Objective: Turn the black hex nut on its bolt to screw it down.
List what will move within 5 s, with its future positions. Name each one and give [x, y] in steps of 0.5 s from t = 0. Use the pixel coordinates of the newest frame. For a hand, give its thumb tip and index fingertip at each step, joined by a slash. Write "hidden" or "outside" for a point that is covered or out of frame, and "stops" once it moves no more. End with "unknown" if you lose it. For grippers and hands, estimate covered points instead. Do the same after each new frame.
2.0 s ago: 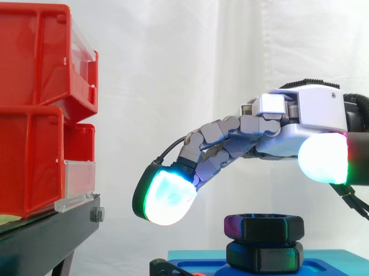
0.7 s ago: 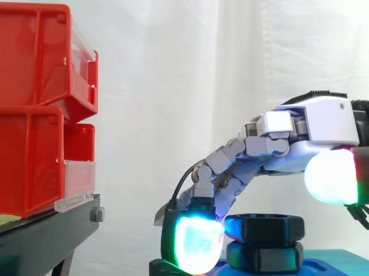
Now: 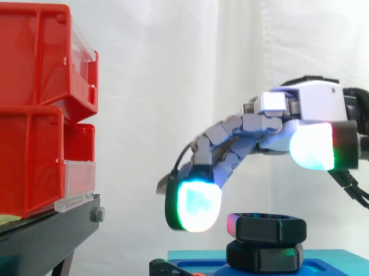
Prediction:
robot hand with glowing fingertips: [309, 151]/[197, 227] [311, 140]/[192, 224] [320, 149]/[196, 245] [320, 163]/[212, 249] [312, 162]/[217, 240] [299, 133]/[194, 205] [324, 158]/[178, 236] [330, 162]/[204, 249] [327, 162]/[205, 250] [325, 164]/[209, 246] [318, 164]/[210, 240]

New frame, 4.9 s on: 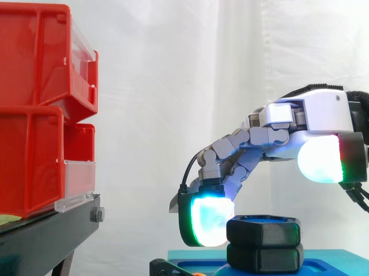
robot hand with glowing fingertips: [318, 165]/[213, 241] [321, 158]/[196, 235] [333, 159]/[198, 244] [337, 164]/[204, 253] [330, 168]/[204, 254] [327, 175]/[207, 255] [326, 182]/[211, 256] [325, 190]/[214, 256] [332, 192]/[209, 253] [338, 195]/[203, 249] [341, 198]/[203, 249]

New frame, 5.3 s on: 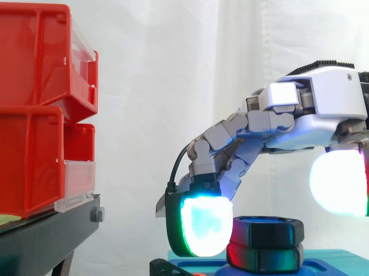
robot hand with glowing fingertips: [339, 200]/[208, 251] [339, 214]/[211, 260] [329, 217]/[208, 258] [326, 215]/[206, 256] [324, 215]/[204, 253] [324, 217]/[214, 257] [327, 220]/[205, 259] [316, 227]/[180, 230] [318, 256]/[181, 236] [321, 273]/[198, 254] [319, 275]/[212, 268]

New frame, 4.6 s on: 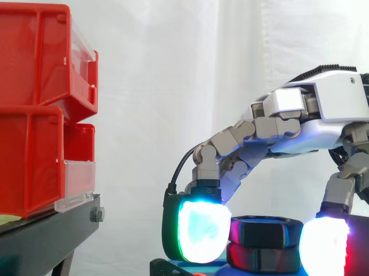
robot hand with glowing fingertips: [322, 275]/[202, 258] [318, 275]/[214, 271] [334, 270]/[214, 268] [329, 265]/[211, 263] [324, 263]/[208, 259] [318, 260]/[206, 255] [325, 252]/[202, 253] [335, 203]/[195, 215] [355, 125]/[221, 149] [368, 83]/[289, 93] [368, 90]/[334, 74]

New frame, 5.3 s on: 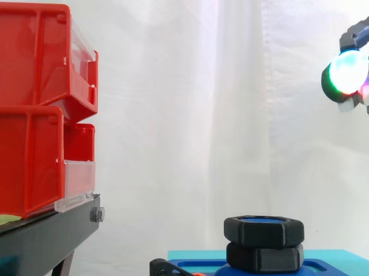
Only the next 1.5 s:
robot hand with glowing fingertips: [368, 112]/[341, 90] [368, 111]/[328, 92] [368, 109]/[326, 92] [368, 109]/[323, 91]

